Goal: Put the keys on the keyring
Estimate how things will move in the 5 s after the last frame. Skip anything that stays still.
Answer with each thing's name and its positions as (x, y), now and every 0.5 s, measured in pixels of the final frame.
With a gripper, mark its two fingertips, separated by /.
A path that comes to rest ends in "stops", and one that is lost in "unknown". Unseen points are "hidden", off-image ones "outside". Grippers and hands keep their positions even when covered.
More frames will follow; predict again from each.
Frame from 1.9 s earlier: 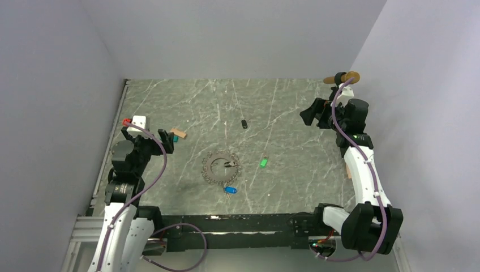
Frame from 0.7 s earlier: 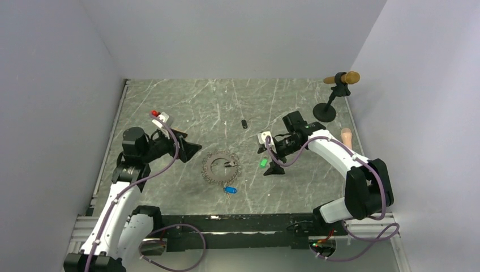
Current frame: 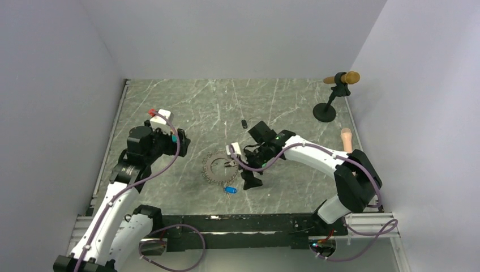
key with green tag: hidden hidden hidden (264, 162) (264, 162) (264, 162) (264, 162) (264, 161) (261, 155) (257, 162) (255, 168)
robot's left gripper: (169, 134)/(189, 140) (163, 132)/(184, 137) (161, 131)/(183, 136) (161, 131)/(183, 136) (161, 131)/(183, 136) (162, 131)/(184, 137) (162, 131)/(184, 137) (163, 131)/(184, 137) (199, 139)/(209, 156) (240, 154)/(241, 166) (248, 160)/(249, 169)
robot's right gripper: (244, 188)/(239, 170) (244, 185)/(243, 174) (239, 184)/(239, 174) (263, 159)/(266, 151) (272, 169)/(269, 159) (270, 165)/(267, 157) (269, 162)/(267, 155) (267, 157)/(267, 157) (265, 156)/(265, 156) (260, 164)/(260, 164) (257, 168)/(257, 168)

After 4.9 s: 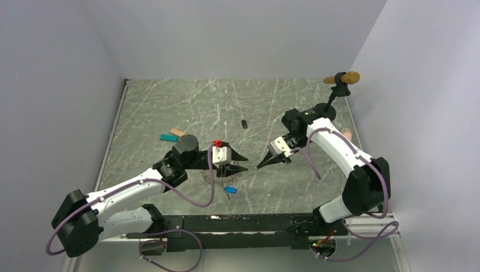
robot's left gripper: (248, 160)/(248, 169) (249, 157)/(250, 166) (249, 159)/(250, 167) (250, 161)/(251, 167) (250, 162)/(251, 166) (250, 164)/(250, 164) (251, 160)/(251, 160) (246, 163)/(246, 163) (239, 158)/(239, 158) (209, 131)/(221, 148) (207, 129)/(219, 146)
robot's right gripper: (257, 168)/(257, 168) (255, 167)/(255, 167) (255, 163)/(255, 163) (254, 162)/(254, 162) (253, 161)/(253, 161) (253, 162)/(253, 162) (254, 165)/(252, 162) (252, 161)/(251, 158) (260, 162)/(257, 155) (260, 177)/(257, 170) (257, 175)/(254, 167)

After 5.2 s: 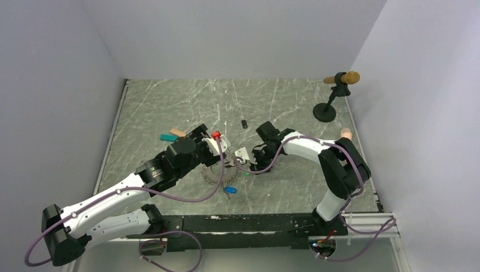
key with green tag: (249, 173) (248, 172) (248, 171) (250, 170) (252, 168) (255, 166) (257, 162) (257, 162) (256, 161) (255, 160) (257, 166)
robot's left gripper: (207, 129)/(219, 146) (208, 130)/(220, 146) (209, 130)/(220, 147) (210, 131)/(221, 148) (213, 132)/(223, 151) (213, 133)/(224, 151) (213, 133)/(224, 151) (214, 133)/(224, 152) (214, 133)/(224, 152) (226, 140)/(234, 157) (246, 165)/(247, 175)
robot's right gripper: (256, 174)/(253, 167) (256, 173)/(254, 168) (254, 171)/(254, 170) (255, 168)/(255, 168) (255, 166)/(255, 166) (258, 161)/(258, 161) (259, 159)/(259, 157) (259, 160)/(259, 157) (259, 159)/(259, 159) (255, 154)/(255, 154) (257, 164)/(257, 164)

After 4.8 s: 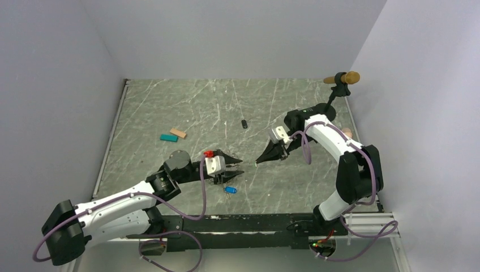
key with green tag: (257, 165) (256, 168) (256, 169) (256, 168) (256, 167) (247, 178) (240, 190) (240, 191) (240, 192) (241, 193) (241, 187)
robot's left gripper: (242, 161)/(244, 171) (250, 165)/(251, 174) (253, 164)/(254, 170) (256, 165)/(256, 167) (256, 163)/(256, 163) (253, 160)/(253, 160) (248, 162)/(248, 162) (197, 143)/(212, 153) (173, 138)/(193, 150) stops
robot's right gripper: (256, 162)/(256, 162) (257, 166)/(257, 166) (257, 166)/(257, 166) (257, 166)/(257, 166) (258, 166)/(257, 165) (257, 166)/(255, 163) (257, 163)/(255, 159) (243, 189)/(239, 183) (237, 193)/(233, 188) (236, 189)/(234, 186) (235, 187)/(235, 187)

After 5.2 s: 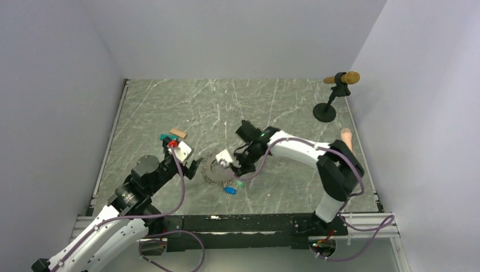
key with green tag: (240, 183) (243, 172) (246, 162) (247, 154) (244, 152) (243, 157) (244, 164) (246, 166) stops
robot's left gripper: (186, 142)/(202, 157) (225, 152)/(231, 164) (234, 148)/(243, 161) (242, 152)/(251, 154) (246, 158)/(246, 158) (243, 164)/(243, 164) (239, 167)/(239, 167) (233, 162)/(236, 164) (240, 163)/(242, 172) (243, 160)/(245, 164) (245, 161)/(245, 161)
robot's right gripper: (236, 177)/(236, 177) (243, 162)/(243, 162) (245, 154)/(245, 154) (245, 147)/(245, 147) (245, 147)/(245, 147) (245, 153)/(245, 153) (247, 159)/(247, 159) (248, 163)/(248, 163) (246, 162)/(246, 162) stops

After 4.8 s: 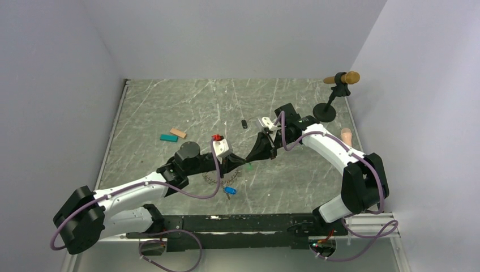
key with green tag: (248, 165) (247, 166) (245, 166) (245, 166) hidden (270, 174) (263, 169) (259, 167) stops
robot's left gripper: (245, 161)/(245, 162) (244, 160)/(244, 160) (243, 161)/(243, 161) (241, 156)/(245, 164) (200, 134)/(216, 154) (193, 142)/(209, 161) stops
robot's right gripper: (245, 161)/(245, 161) (245, 159)/(245, 159) (245, 158)/(245, 158) (245, 159)/(245, 159) (264, 157)/(264, 157) (274, 174)/(274, 174) (264, 164)/(264, 164) (263, 162)/(263, 162) (262, 162)/(263, 162) (262, 163)/(263, 162) (263, 160)/(264, 158)

